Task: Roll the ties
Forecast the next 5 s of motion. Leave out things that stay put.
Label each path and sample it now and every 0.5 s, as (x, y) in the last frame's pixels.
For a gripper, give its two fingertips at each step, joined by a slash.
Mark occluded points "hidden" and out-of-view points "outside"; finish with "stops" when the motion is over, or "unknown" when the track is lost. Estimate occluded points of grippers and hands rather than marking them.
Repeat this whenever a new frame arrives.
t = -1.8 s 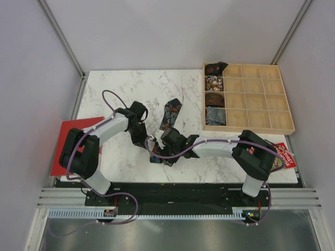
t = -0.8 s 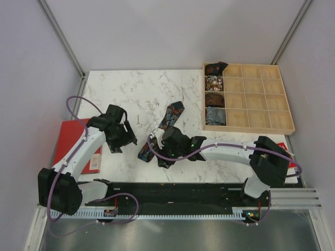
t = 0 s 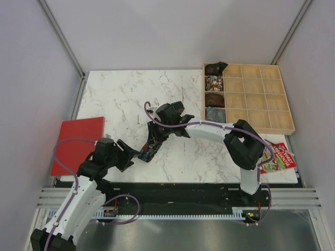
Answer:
dark floral tie: (162, 131) (162, 131) (162, 131) (162, 131) (162, 131) (162, 131) (162, 131) (160, 137) (156, 143) (155, 145) (154, 145)
robot's left gripper: (133, 162)/(140, 153) (136, 161)/(142, 152) (138, 160)/(144, 151) (143, 160)/(149, 152) (142, 160)/(148, 150) (145, 158)/(150, 149) (148, 153)/(148, 152) (143, 157)/(143, 157) (137, 164)/(137, 164) (135, 166)/(135, 166) (135, 160)/(135, 160)
robot's right gripper: (148, 144)/(150, 143) (150, 141)/(152, 141) (154, 143)/(156, 142) (154, 144)/(156, 143) (154, 144)/(156, 143) (155, 144)/(156, 143) (155, 144)/(156, 144) (156, 143)/(160, 142) (150, 151)/(154, 149) (146, 158)/(150, 157) (140, 159)/(144, 158)

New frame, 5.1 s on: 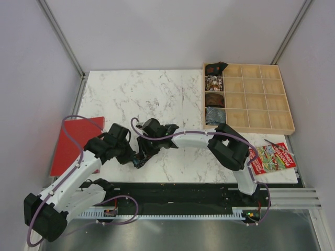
robot's left gripper: (136, 158)/(136, 158) (142, 154)/(142, 153) (145, 151)/(145, 150) (142, 148)/(154, 141) (132, 141)/(147, 131) (122, 157)/(135, 147) (125, 161)/(137, 152) (130, 160)/(140, 152) (134, 159)/(142, 152) (140, 153)/(141, 152) (135, 157)/(136, 156)
robot's right gripper: (140, 159)/(144, 158) (144, 157)/(148, 155) (153, 144)/(161, 142) (166, 143)/(174, 141) (160, 139)/(169, 137) (147, 141)/(155, 139) (149, 145)/(153, 143) (153, 147)/(156, 146) (153, 147)/(156, 146) (152, 147)/(159, 145) (149, 138)/(154, 137)

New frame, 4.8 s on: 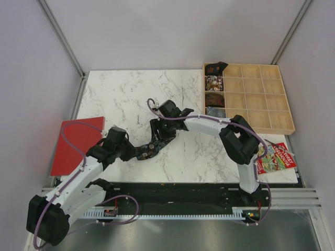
dark floral tie: (154, 145) (151, 152) (148, 154) (147, 154) (146, 152) (145, 150) (145, 148) (146, 147) (146, 147) (147, 147) (149, 146)
robot's left gripper: (138, 153)/(139, 152) (132, 159)/(134, 158) (130, 160)/(132, 159) (129, 154)/(131, 153) (130, 151)/(132, 150) (133, 149)/(135, 148) (137, 146)/(141, 144) (137, 140)/(153, 132) (120, 154)/(133, 145) (120, 158)/(131, 148) (124, 154)/(135, 145)
robot's right gripper: (152, 143)/(160, 141) (144, 146)/(147, 145) (144, 154)/(147, 153) (140, 157)/(143, 156) (136, 155)/(139, 154) (153, 140)/(157, 140) (164, 143)/(169, 143) (165, 141)/(170, 140) (144, 140)/(149, 139) (136, 146)/(141, 145) (149, 143)/(153, 143)

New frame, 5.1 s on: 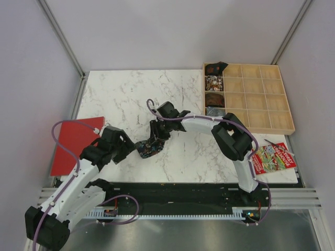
robot's left gripper: (125, 155)/(136, 146) (125, 138)/(132, 132) (134, 135)/(137, 134) (142, 142)/(144, 141) (143, 145)/(147, 143) (123, 135)/(136, 127) (127, 153)/(140, 144) (130, 158)/(141, 148) (132, 155)/(142, 145) (136, 154)/(144, 145) (140, 150)/(145, 145)
robot's right gripper: (150, 144)/(154, 143) (150, 140)/(156, 139) (153, 160)/(161, 158) (145, 155)/(153, 153) (145, 154)/(151, 152) (156, 158)/(163, 156) (158, 153)/(166, 150) (149, 136)/(155, 135) (148, 141)/(151, 141) stops

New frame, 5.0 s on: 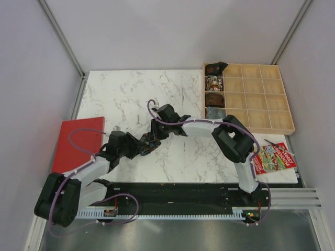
dark floral tie: (149, 144) (150, 143) (158, 129) (179, 112) (208, 107) (229, 109) (234, 113) (234, 114) (234, 115) stops
robot's left gripper: (141, 150)/(146, 144) (144, 145)/(145, 144) (148, 134)/(149, 133) (172, 112)/(174, 111) (202, 106)/(204, 105) (226, 110)/(228, 110) (232, 114)/(234, 114) (234, 117)/(236, 117) (228, 116)/(230, 116) (231, 117)/(233, 117) (231, 120)/(239, 121)
robot's right gripper: (150, 141)/(152, 141) (151, 140)/(153, 140) (171, 113)/(177, 114) (204, 100)/(209, 102) (218, 108)/(224, 110) (224, 112)/(230, 114) (224, 118)/(230, 120) (223, 121)/(228, 123) (222, 122)/(227, 124) stops

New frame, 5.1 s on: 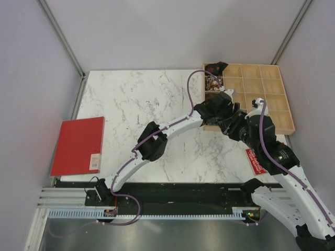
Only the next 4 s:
robot's left gripper: (230, 121)/(240, 123) (229, 116)/(244, 120) (212, 107)/(228, 111) (166, 116)/(183, 119) (126, 123)/(144, 120) (101, 130)/(117, 122) (105, 124)/(119, 119) (112, 119)/(127, 119) (113, 119)/(129, 120)
robot's right gripper: (219, 123)/(224, 125) (216, 120)/(222, 122) (217, 113)/(223, 115) (212, 112)/(219, 115) (208, 116)/(215, 119) (208, 119)/(218, 122) (207, 126)/(217, 127) (211, 125)/(224, 128) (228, 123)/(243, 129)

